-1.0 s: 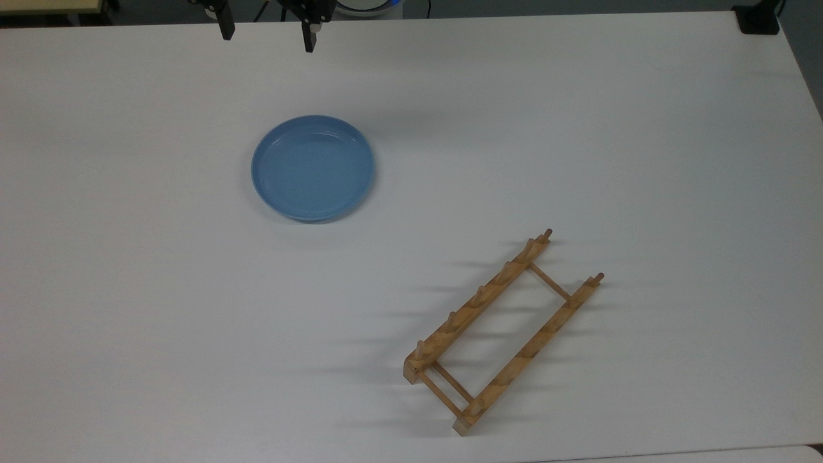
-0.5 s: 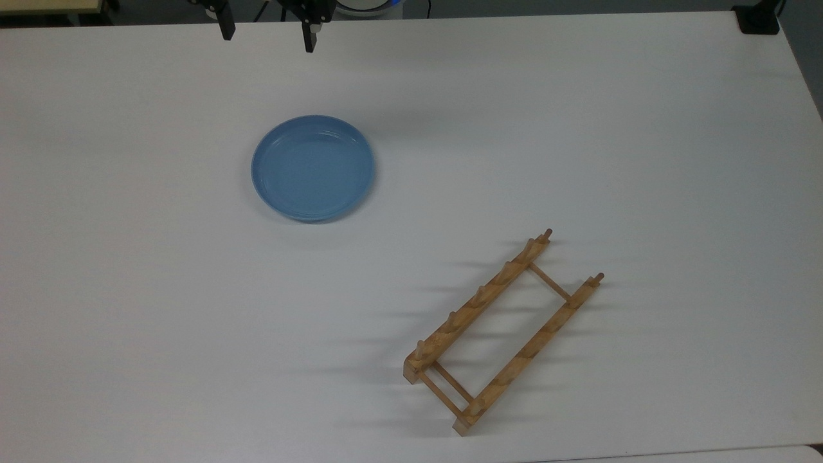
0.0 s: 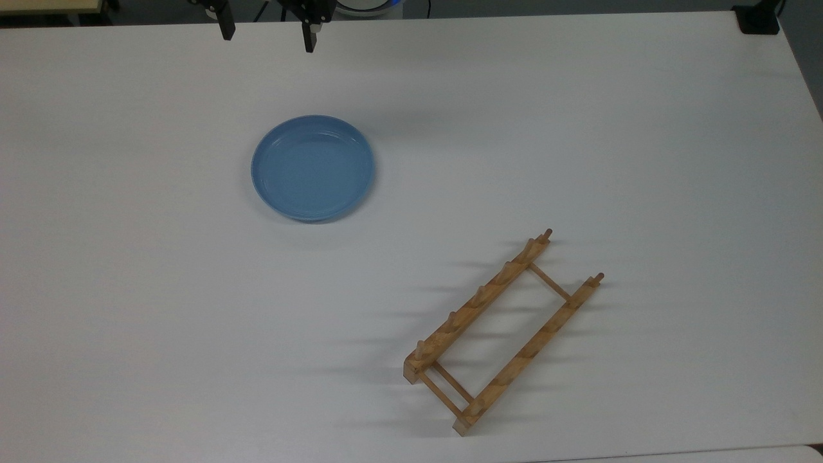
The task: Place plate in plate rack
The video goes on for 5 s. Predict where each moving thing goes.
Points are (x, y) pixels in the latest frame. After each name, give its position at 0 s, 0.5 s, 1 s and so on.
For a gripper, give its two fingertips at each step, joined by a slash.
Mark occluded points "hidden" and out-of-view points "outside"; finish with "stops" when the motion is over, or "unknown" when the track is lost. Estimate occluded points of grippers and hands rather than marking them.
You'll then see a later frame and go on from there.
blue plate: (312, 168) (312, 168) (312, 168) (312, 168) (312, 168) (312, 168) (308, 174) (303, 186) (304, 194) (302, 196) (329, 227)
gripper: (233, 37)/(307, 49) (233, 37)/(307, 49) (234, 51)/(308, 45) (227, 97)/(293, 91) (214, 142)/(274, 138) (210, 175)/(264, 170) (227, 181)/(256, 182) (241, 185)/(247, 185) (229, 184)/(232, 184) (221, 165)/(225, 166) (232, 164)/(237, 166)

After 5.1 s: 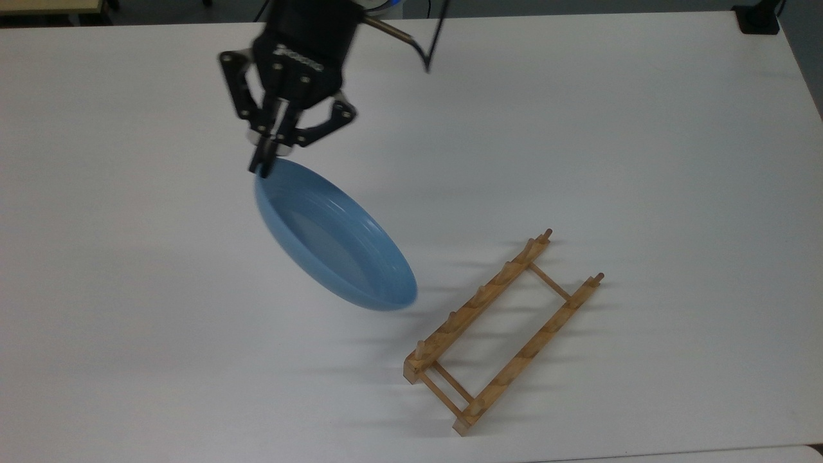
blue plate: (336, 234) (423, 297) (452, 319) (456, 343) (462, 346) (462, 351) (451, 352) stops
gripper: (251, 167)/(255, 169) (347, 221)/(352, 223) (376, 249)/(381, 252) (384, 279)/(388, 281) (389, 284)/(393, 286) (398, 288)/(406, 293) (379, 264)/(441, 297) (375, 215)/(453, 253) (358, 149)/(427, 185) (358, 48)/(411, 88) (332, 5)/(381, 48)

